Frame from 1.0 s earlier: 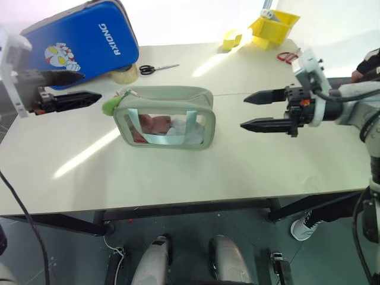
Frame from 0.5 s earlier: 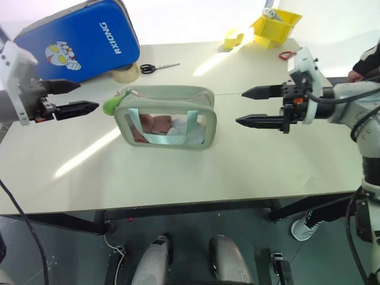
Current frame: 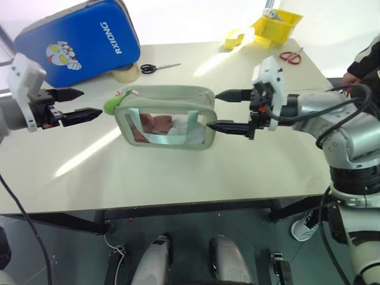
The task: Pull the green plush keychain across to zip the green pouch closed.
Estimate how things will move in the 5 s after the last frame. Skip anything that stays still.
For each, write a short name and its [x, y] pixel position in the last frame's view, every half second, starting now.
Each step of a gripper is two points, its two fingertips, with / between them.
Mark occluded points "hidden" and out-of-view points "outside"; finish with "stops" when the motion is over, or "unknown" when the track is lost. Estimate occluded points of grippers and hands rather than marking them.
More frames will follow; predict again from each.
green pouch with clear window: [166, 117] [166, 117] [167, 118] [167, 118] [167, 118] [166, 117] [166, 117] [166, 117] [167, 118] [170, 118] [174, 117]
green plush keychain: [113, 105] [113, 104] [114, 104] [119, 101] [133, 98] [147, 95] [150, 92] [150, 91] [150, 90] [152, 90] [163, 83]
left gripper: [84, 93]/[103, 111] [96, 97]/[108, 109] [109, 102]/[114, 107] [118, 99]/[121, 102] [131, 97]/[135, 103] [143, 96]/[150, 104] [136, 82]/[148, 102] [120, 101]/[134, 120] [124, 112]/[128, 117] [128, 113]/[129, 115] [132, 114]/[132, 116]
right gripper: [214, 97]/[205, 124] [209, 104]/[202, 123] [208, 108]/[203, 117] [208, 108]/[203, 114] [207, 108]/[203, 113] [207, 107]/[202, 112] [207, 107]/[202, 112] [206, 107]/[201, 112] [207, 107]/[202, 112] [178, 78]/[172, 102] [158, 68]/[153, 89]

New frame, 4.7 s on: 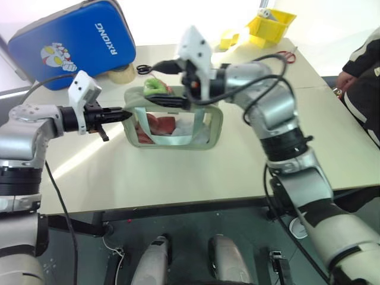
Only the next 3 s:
green plush keychain: [156, 88] [168, 79] [191, 75] [237, 97] [228, 128] [225, 128] [221, 131]
left gripper: [132, 113]/[132, 115] [132, 114]/[132, 116] [133, 115]/[133, 117] [134, 114]/[134, 116] [135, 116]/[135, 118] [130, 117]/[130, 119] [108, 94]/[118, 109]
right gripper: [151, 68]/[144, 97] [163, 69]/[159, 84] [185, 73]/[184, 76] [232, 94]/[231, 97] [224, 125]/[223, 129] [244, 97]/[237, 114] [245, 88]/[241, 114]

